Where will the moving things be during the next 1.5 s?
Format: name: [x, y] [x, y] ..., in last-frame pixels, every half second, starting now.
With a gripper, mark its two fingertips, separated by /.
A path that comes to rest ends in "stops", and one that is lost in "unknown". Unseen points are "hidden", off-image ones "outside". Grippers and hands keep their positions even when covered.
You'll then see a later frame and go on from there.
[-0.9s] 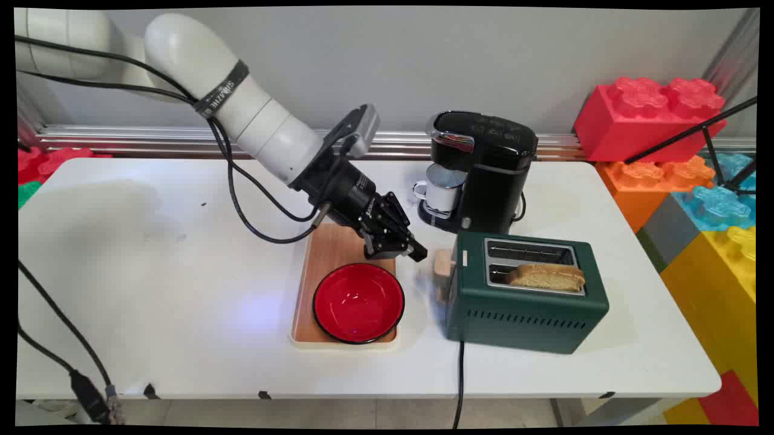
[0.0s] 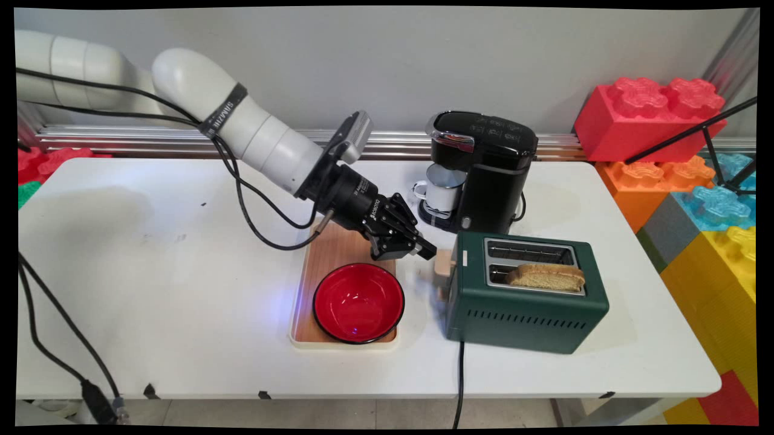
black robot gripper: [431, 256]/[434, 250] [439, 259]/[443, 253] [442, 263]/[446, 257] [443, 268]/[446, 262]

